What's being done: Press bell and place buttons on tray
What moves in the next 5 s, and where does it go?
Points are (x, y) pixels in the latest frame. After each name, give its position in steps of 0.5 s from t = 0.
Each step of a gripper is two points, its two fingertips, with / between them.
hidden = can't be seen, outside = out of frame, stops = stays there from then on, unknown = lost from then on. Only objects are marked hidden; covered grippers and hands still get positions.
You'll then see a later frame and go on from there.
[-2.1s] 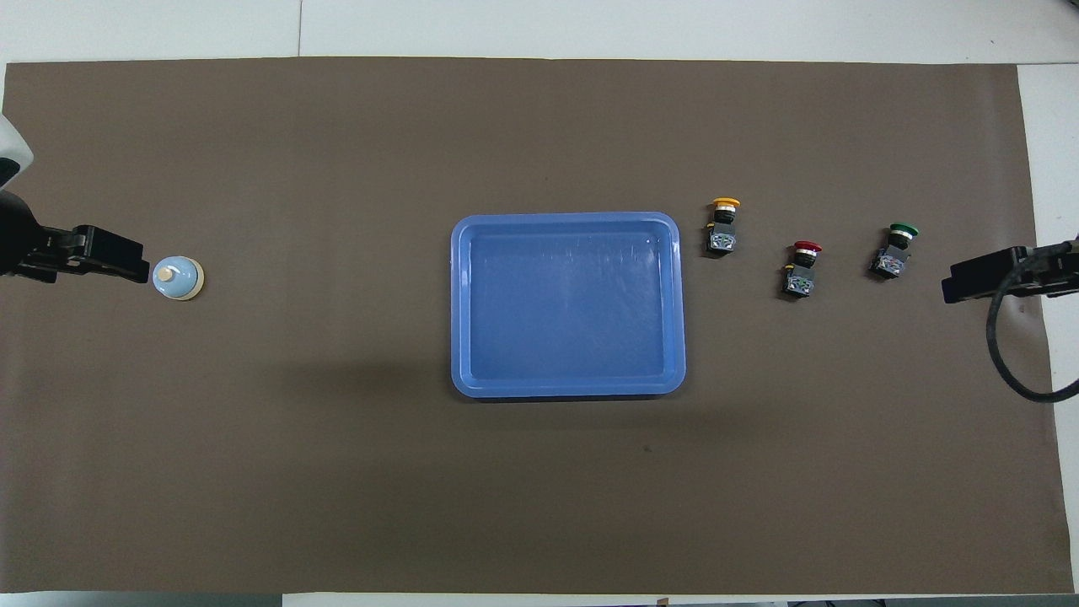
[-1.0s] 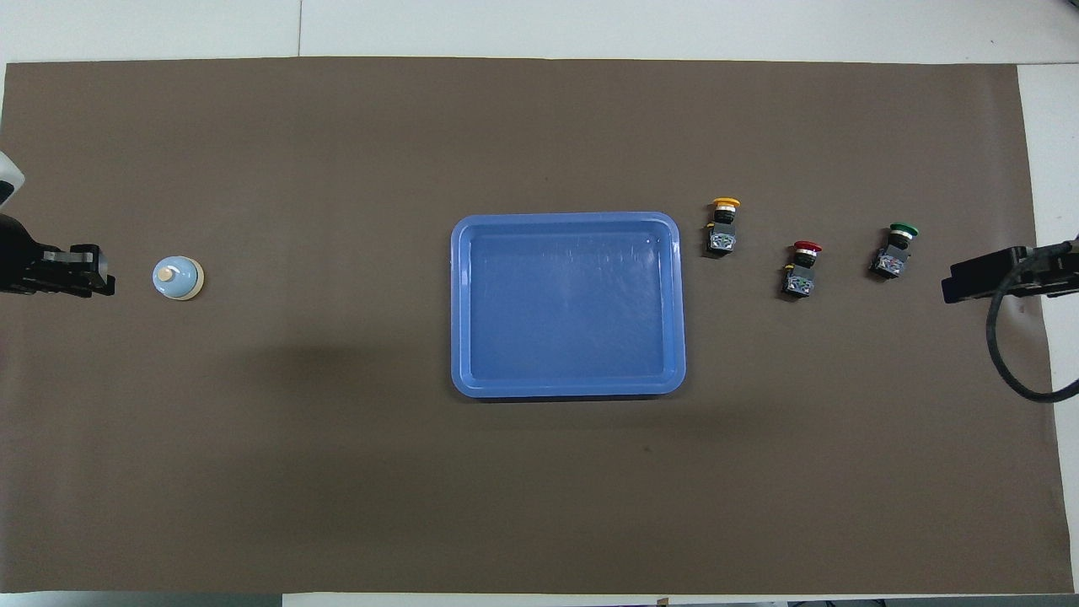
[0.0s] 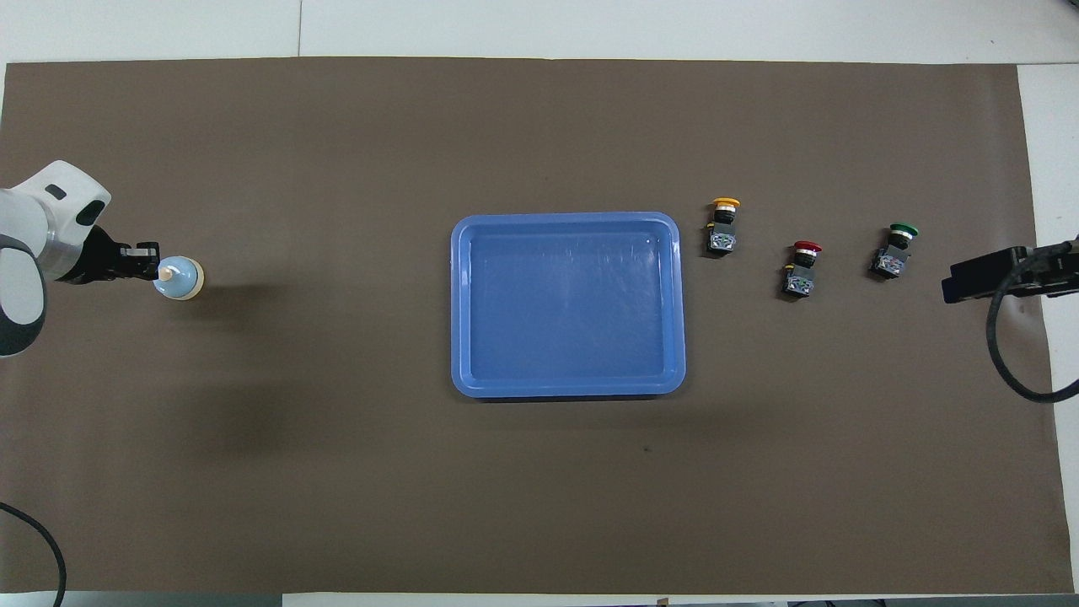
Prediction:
robot's left gripper: (149, 271)/(148, 271) (161, 272)/(160, 272) (122, 277)/(75, 283) (107, 325)/(23, 331) (110, 316)/(27, 322) (118, 307)/(33, 310) stops
robot's right gripper: (1052, 284)/(954, 290) (1052, 284)/(954, 290) (1052, 284)/(954, 290) (1052, 284)/(954, 290) (1067, 294)/(969, 298) (993, 265)/(903, 275) (823, 243)/(756, 257) (757, 222)/(699, 235) (747, 214)/(692, 227) (747, 226)/(704, 236) (742, 228)/(718, 234)

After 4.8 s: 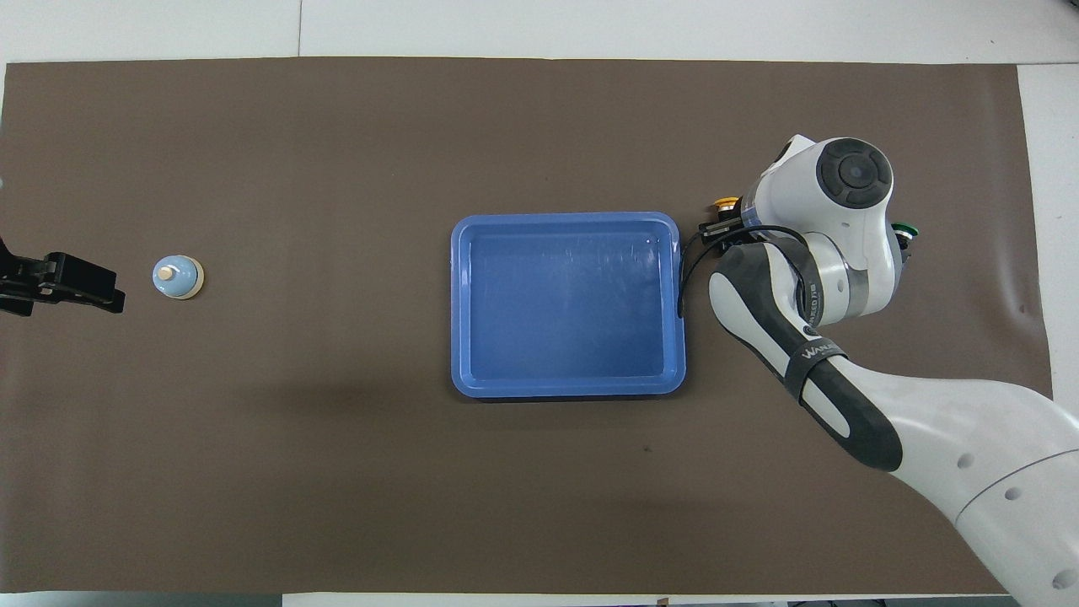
yellow push button: (725, 226) (705, 206) hidden hidden (627, 268) stops
red push button: hidden hidden (801, 270) (801, 270) (801, 270) hidden (801, 270) (801, 270) (800, 269) (790, 264) (698, 244)
robot's right gripper: (743, 230)/(718, 235) (717, 211)/(691, 218) (637, 246)/(610, 249) (638, 270)/(613, 272) (655, 272)/(607, 272) (770, 240)/(702, 236) (862, 240)/(798, 240) (843, 269)/(784, 269) (829, 277)/(781, 277) (809, 271)/(784, 271) (744, 238)/(715, 239)

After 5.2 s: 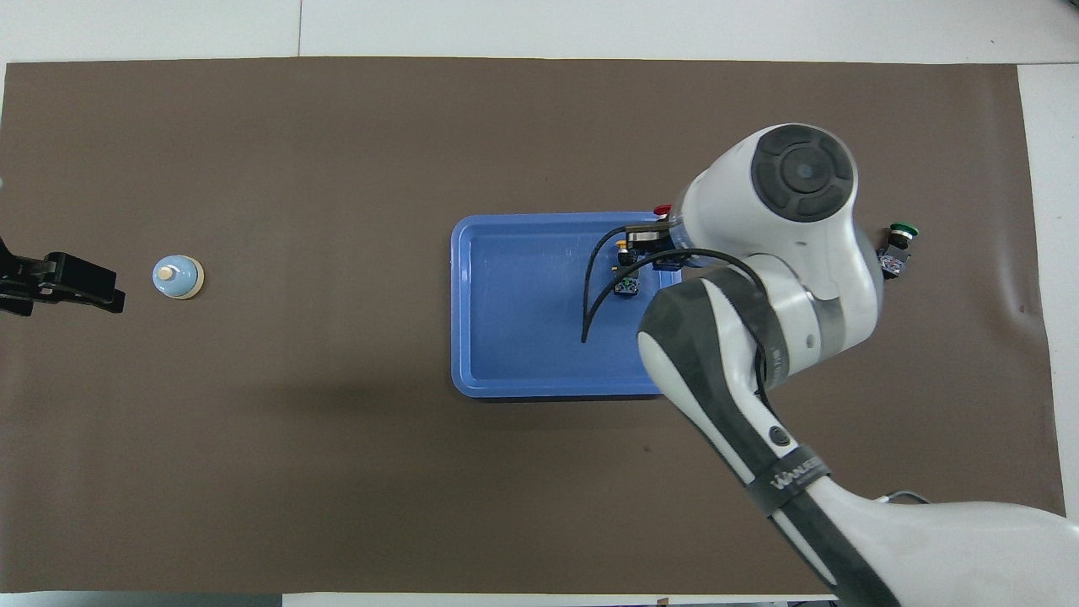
red push button: (663, 236) hidden hidden hidden (577, 263) stops
green push button: (894, 251) (894, 251) (894, 251) (894, 251) (894, 251) hidden (894, 251) (894, 251) (890, 250) (870, 244) (668, 212)
robot's right gripper: (681, 249)/(651, 249) (574, 280)/(547, 278) (590, 270)/(565, 267) (605, 271)/(555, 265) (715, 225)/(648, 219) (899, 218)/(830, 211) (952, 245)/(886, 231) (935, 265)/(876, 250) (904, 264)/(878, 257) (882, 235)/(854, 231) (692, 235)/(661, 230)

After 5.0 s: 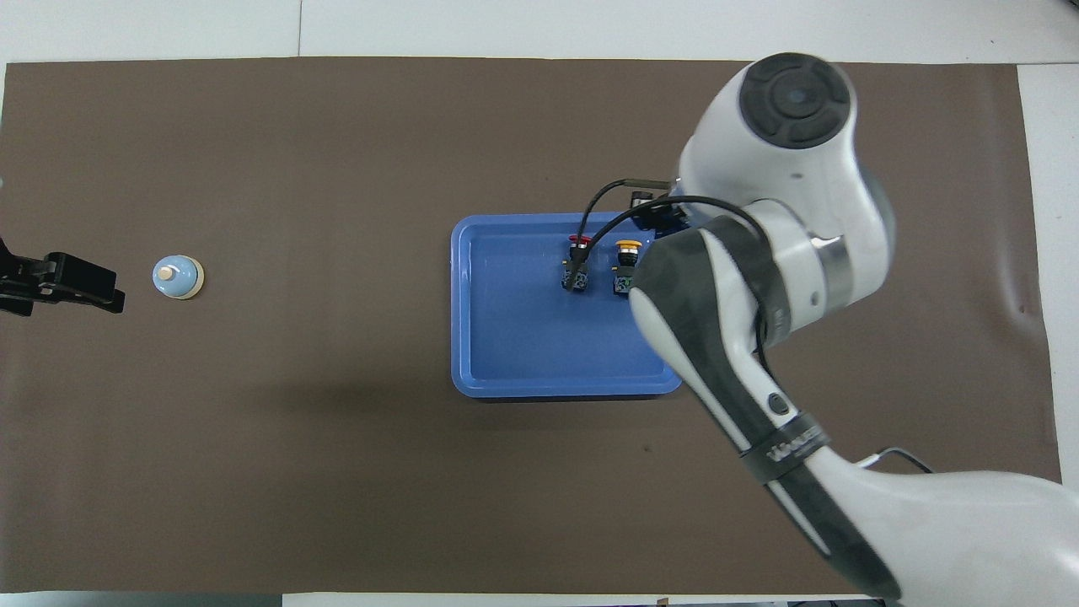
green push button: (668, 212) hidden hidden hidden (526, 261) stops
robot's right gripper: (693, 234)/(663, 230) (550, 273)/(523, 267) (536, 266)/(511, 260) (548, 278)/(504, 268) (640, 242)/(577, 221) (822, 211)/(749, 208) (955, 242)/(869, 249) (983, 287)/(890, 297) (995, 272)/(902, 279) (1008, 265)/(914, 271) (1006, 265)/(911, 271)

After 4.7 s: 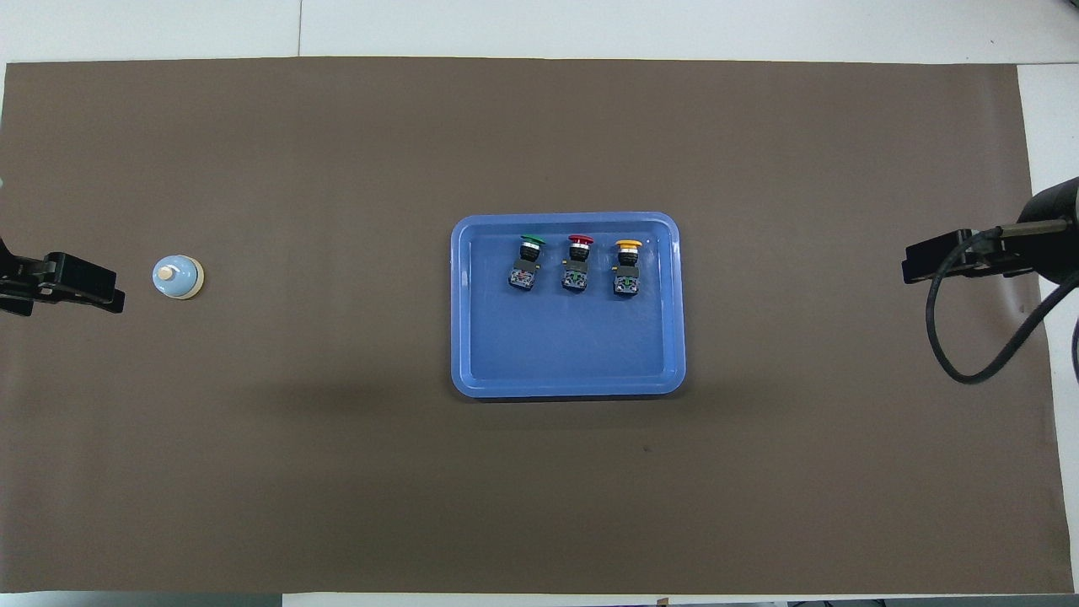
robot's left gripper: (111, 303)/(26, 308) (111, 303)/(26, 308) (111, 303)/(26, 308) (111, 303)/(26, 308) (97, 282)/(21, 287) (78, 259)/(76, 259) (133, 251)/(133, 251) (158, 268)/(157, 268) (144, 259)/(143, 259) (112, 275)/(84, 275) (112, 293)/(29, 293)

